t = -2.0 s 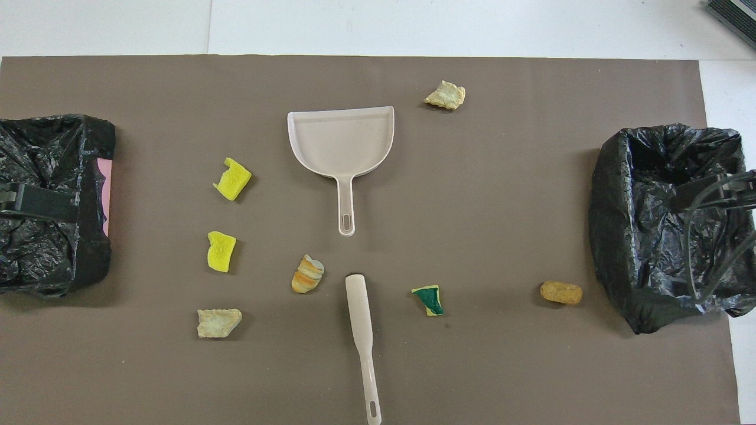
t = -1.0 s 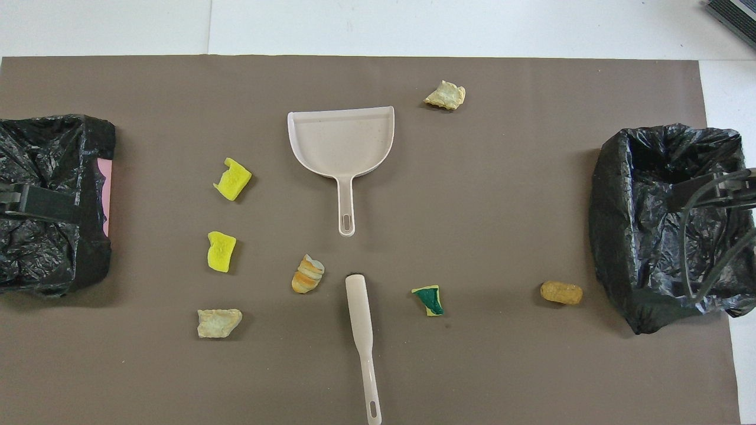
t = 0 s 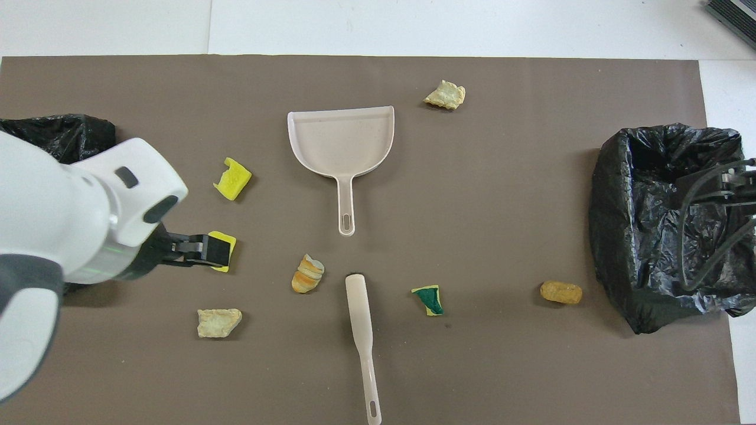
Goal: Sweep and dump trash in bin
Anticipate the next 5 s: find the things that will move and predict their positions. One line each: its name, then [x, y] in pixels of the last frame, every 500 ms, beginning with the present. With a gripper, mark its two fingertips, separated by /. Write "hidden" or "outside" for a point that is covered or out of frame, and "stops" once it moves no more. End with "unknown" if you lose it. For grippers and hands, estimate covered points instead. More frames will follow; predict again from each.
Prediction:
beige hand brush: [363, 342] [363, 342] [363, 342] [363, 342] [363, 344] [363, 345] [353, 343] [295, 335] [240, 336] [210, 349] [202, 361]
orange-striped bread piece: [307, 275] hidden [307, 275] [307, 275] [307, 275] [307, 275] [307, 275] [295, 276] [285, 277] stops
robot's left gripper: [220, 259]/[154, 258] [327, 327]/[270, 325] [369, 357]/[317, 357] [391, 377]/[344, 378] [381, 381]/[346, 382] [372, 383]/[359, 383] [366, 382]/[353, 383] [308, 366]/[294, 370] [259, 372]/[245, 378] [233, 374]/[220, 383] [225, 389]/[214, 400]
robot's right gripper: [744, 206]/[676, 201] [743, 207]/[675, 201] [725, 207]/[658, 204] [643, 191]/[583, 197] [564, 186]/[507, 194] [501, 184]/[448, 187] [456, 176]/[406, 174] [418, 179]/[371, 177] [384, 195]/[339, 193] [368, 203]/[334, 204] [360, 201]/[345, 201]

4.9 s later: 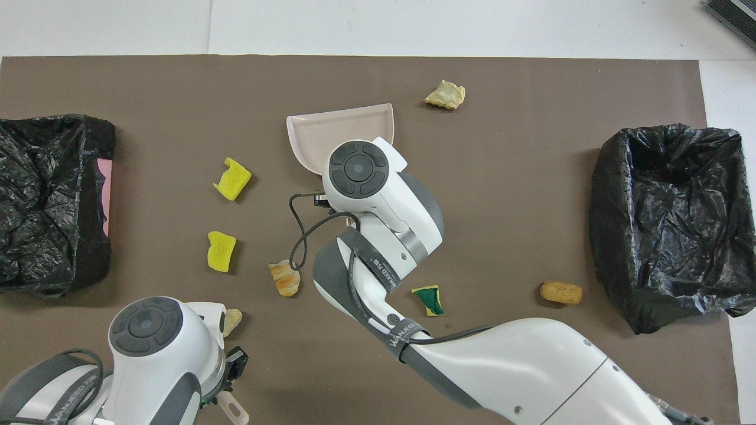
beige dustpan: [343, 150] [353, 143] [364, 150] [394, 197] [400, 244] [393, 276] [382, 278] [374, 279] stops
beige hand brush: [201, 362] [204, 357] [224, 322] [240, 292] [253, 299] [263, 304] [306, 308] [329, 301] [252, 243] [181, 199] [173, 212]
yellow sponge piece: [221, 250] [221, 250] [221, 248] [226, 231] [242, 223] stops
orange-striped bread piece: [285, 277] [285, 277] [285, 277] [290, 276] [300, 274] [313, 280] [344, 298] [365, 312] [364, 310] [359, 306] [358, 304]
pale bread chunk: [219, 322] [220, 321] [240, 304] [258, 271] [271, 267] [288, 271] [334, 276] [366, 281] [365, 281] [362, 278] [361, 275]
robot's left gripper: [226, 386]/[214, 396] [239, 375]/[229, 386] [259, 342]/[250, 352] [270, 315]/[260, 323] [269, 330]/[257, 334] [272, 335]/[259, 338] [315, 349]/[302, 350] [341, 341]/[328, 341] [251, 283]/[238, 282] [167, 235]/[154, 230] [148, 241]/[137, 235]
robot's right gripper: [361, 202]/[343, 202] [366, 193]/[350, 194] [402, 200]/[387, 207] [460, 216]/[451, 230] [465, 237]/[463, 253] [445, 263]/[446, 279] [439, 263]/[440, 279] stops

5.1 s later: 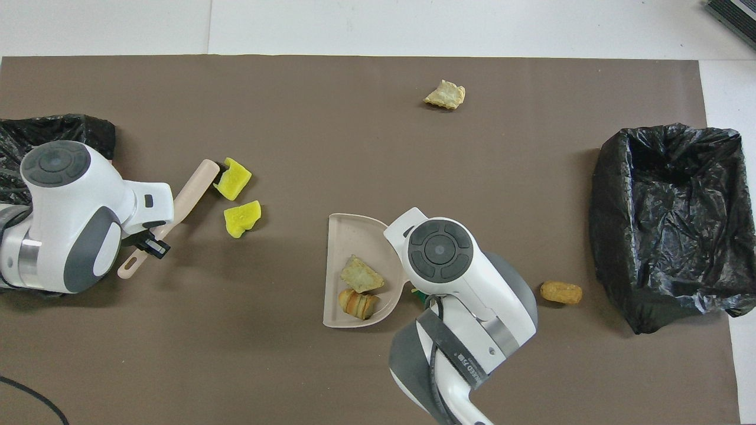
beige dustpan: [373, 273] [366, 275] [366, 275] [366, 274] [370, 268] [375, 259] [379, 257] [379, 243] [405, 215] [471, 211] [573, 214]
beige hand brush: [172, 216] [227, 247] [288, 279] [315, 304] [314, 314] [295, 312] [290, 294] [281, 280] [298, 300] [339, 332] [355, 355]
yellow sponge piece: [233, 179] [280, 202] [318, 217] [337, 233] [339, 242] [334, 245] [332, 248] [331, 232] [357, 203] [422, 197] [525, 198]
yellow sponge piece: [242, 218] [269, 236] [327, 259] [352, 266] [356, 265] [351, 261] [354, 262] [356, 246] [385, 219] [449, 214] [549, 216]
orange-striped bread piece: [358, 303] [350, 306] [348, 306] [350, 305] [355, 299] [357, 292] [361, 291] [361, 278] [388, 253] [453, 251] [552, 254]
pale bread chunk: [361, 275] [355, 278] [362, 279] [371, 281] [378, 277] [381, 269] [387, 268] [388, 255] [417, 228] [481, 226] [580, 231]
robot's left gripper: [153, 248]/[143, 241] [210, 281]/[200, 274] [278, 313]/[267, 307] [304, 345]/[292, 340] [310, 353]/[297, 349] [287, 353]/[273, 349] [288, 339]/[274, 337] [283, 318]/[269, 318] [301, 337]/[287, 337] [350, 378]/[337, 378] [370, 403]/[358, 404]
robot's right gripper: [435, 265]/[434, 280] [429, 270]/[428, 285] [428, 269]/[427, 285] [428, 269]/[427, 285] [432, 265]/[431, 281] [438, 256]/[435, 272] [442, 256]/[440, 271] [441, 245]/[439, 261] [478, 207]/[478, 223] [541, 203]/[542, 219] [643, 207]/[645, 223]

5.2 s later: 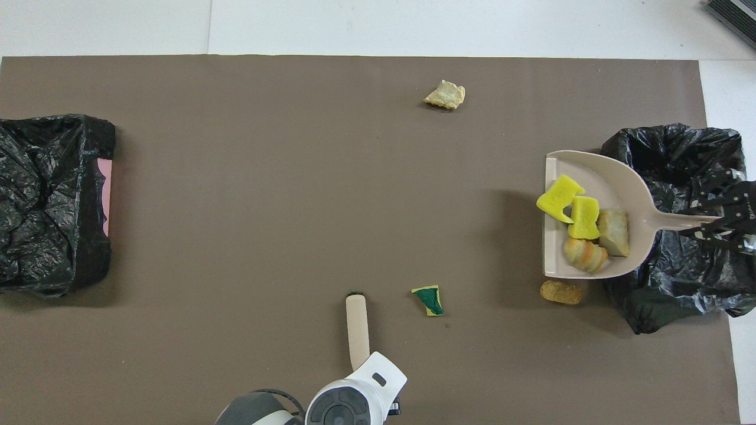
beige dustpan: [607, 215] [691, 243] [740, 251] [754, 249] [752, 244] [745, 238] [681, 225] [563, 214] [474, 190] [426, 171] [392, 160]
yellow sponge piece: [560, 198] [640, 222] [682, 233] [685, 232] [671, 222] [679, 222] hidden hidden hidden [679, 222] [679, 222]
yellow sponge piece: [584, 217] [667, 240] [715, 248] [717, 245] [690, 239] [693, 240] hidden hidden hidden [692, 240] [692, 240]
orange-striped bread piece: [586, 255] [670, 275] [721, 282] [729, 280] [695, 278] [683, 277] [683, 277] hidden [683, 277] stops
pale bread chunk: [614, 233] [702, 252] [746, 258] [743, 251] [721, 242] [722, 244] hidden hidden [722, 244] stops
robot's left gripper: [371, 404]/[358, 405] [384, 388]/[344, 388] [309, 285]/[259, 280] [179, 209]/[121, 200] [99, 194]/[29, 180] [98, 191]/[28, 176] [93, 191]/[21, 177] [84, 190]/[12, 178] stops
robot's right gripper: [679, 213]/[680, 230] outside outside outside outside outside outside [646, 209]/[645, 227] [541, 206]/[534, 221] [475, 210]/[462, 219] [402, 213]/[387, 214]

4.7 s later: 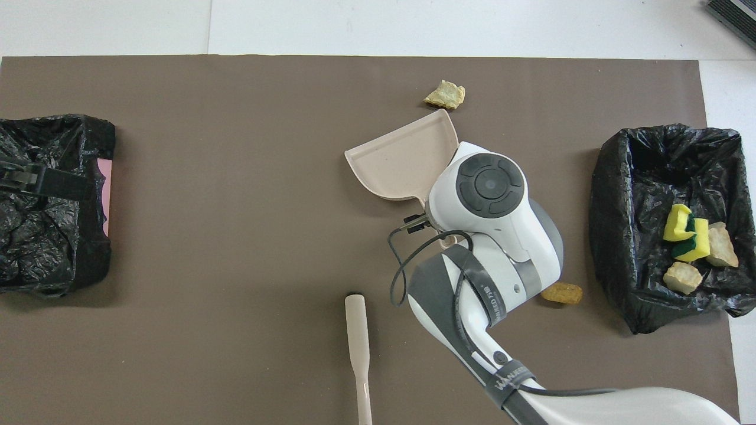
beige dustpan: [410, 164] [380, 158] [363, 155] stops
beige hand brush: [360, 362] [360, 362] [360, 362] [360, 362] [360, 362] [360, 362] [360, 362] [360, 362] [365, 348] [405, 326] [470, 312]
robot's left gripper: [84, 190]/[12, 178] [84, 190]/[12, 178] [83, 191]/[11, 178] [83, 191]/[11, 178] [83, 190]/[11, 178] [187, 189]/[122, 178] [328, 204]/[274, 202] [371, 201]/[326, 202] [379, 208]/[337, 208] [376, 211]/[342, 211] [370, 214]/[354, 214]
robot's right gripper: [445, 213]/[430, 218] [380, 209]/[364, 209] [389, 209]/[350, 209] [396, 256]/[348, 260] [396, 323]/[348, 330] [397, 371]/[349, 377] [393, 394]/[352, 397] [382, 401]/[356, 404] [369, 385]/[357, 385] [404, 367]/[391, 366] [469, 337]/[456, 333]

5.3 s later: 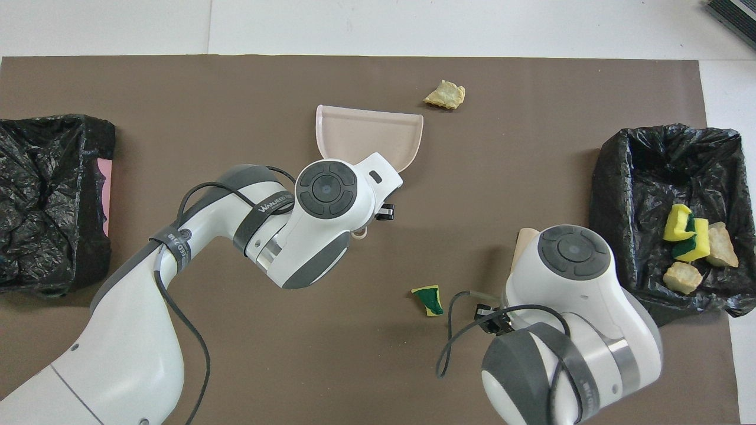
beige dustpan: [366, 152] [357, 149] [343, 166] [336, 204] [332, 242] [329, 257] stops
beige hand brush: [515, 305] [555, 334] [585, 357] [574, 351] [542, 334] [513, 318] [520, 323] [499, 324] [435, 312] [384, 301] [365, 296]
green sponge scrap: [429, 300] [429, 300] [429, 300] [429, 300] [429, 300] [429, 300] [429, 300] [428, 300] [408, 296] [350, 287] [315, 283]
golden-brown nugget: hidden [561, 293] [561, 293] [548, 290] [523, 285] [495, 279] [495, 280] [480, 277] [418, 267] [346, 256] [304, 253]
robot's left gripper: [368, 212]/[354, 211] [331, 203]/[318, 197] [294, 214]/[284, 203] [263, 221]/[259, 206] [256, 246]/[256, 231] [251, 267]/[251, 252] [247, 277]/[245, 262] [248, 276]/[246, 261] stops
robot's right gripper: [514, 339]/[500, 335] [559, 368]/[545, 362] [588, 403]/[574, 397] [579, 395]/[566, 389] [539, 375]/[526, 371] [508, 354]/[495, 351] [533, 362]/[520, 359] [504, 360]/[491, 358] [439, 346]/[427, 345] [374, 333]/[362, 332] [377, 330]/[365, 329]

